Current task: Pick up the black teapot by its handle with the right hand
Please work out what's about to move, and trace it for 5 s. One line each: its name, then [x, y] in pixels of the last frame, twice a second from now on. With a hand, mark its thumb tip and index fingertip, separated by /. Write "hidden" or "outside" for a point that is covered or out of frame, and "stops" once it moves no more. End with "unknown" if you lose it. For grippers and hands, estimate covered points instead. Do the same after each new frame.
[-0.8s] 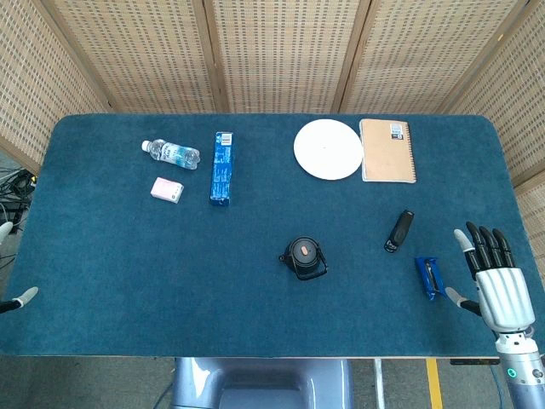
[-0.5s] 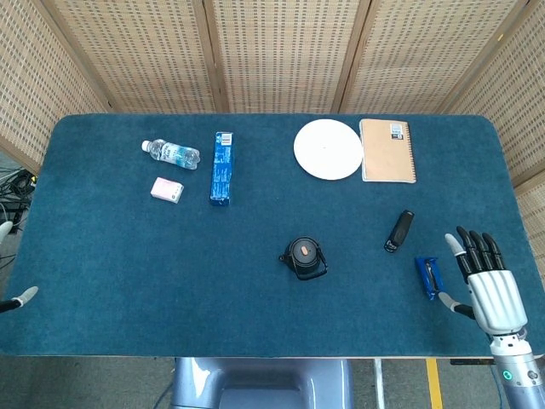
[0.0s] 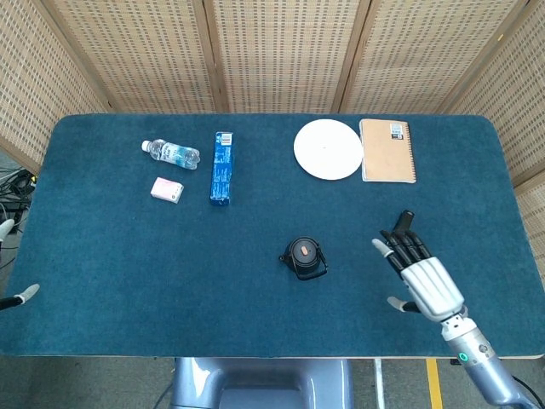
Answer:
left robot hand: [38, 286]/[13, 221] [36, 284]/[9, 218] [34, 283]/[7, 218] [33, 282]/[6, 217] [32, 281]/[5, 216] [32, 281]/[4, 216] stops
right robot hand: [389, 299]/[374, 241] [333, 297]/[310, 247] [319, 300]/[299, 257] [308, 303]/[291, 266] [309, 303]/[293, 271] [311, 300]/[296, 270] [314, 298]/[301, 269] [317, 301]/[306, 276] [318, 302]/[309, 281] [314, 299]/[311, 282] [312, 297]/[311, 281]

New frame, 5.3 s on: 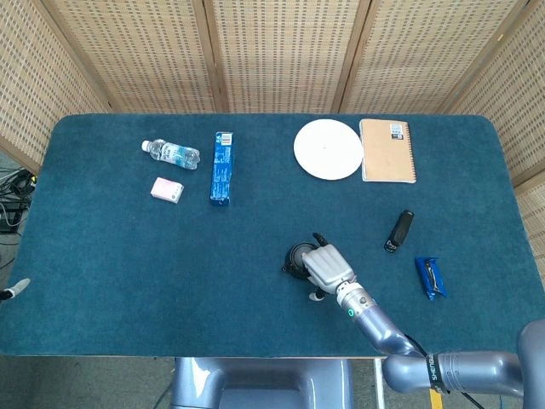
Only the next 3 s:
black teapot: [304, 262] [305, 267] [303, 268] [303, 269] [308, 272] [308, 270] [307, 265]
right robot hand: [311, 296]/[311, 279] [306, 289]/[310, 275] [303, 284]/[308, 272] [294, 283]/[305, 270] [287, 284]/[304, 270] [288, 273]/[305, 269] [288, 263]/[305, 266]

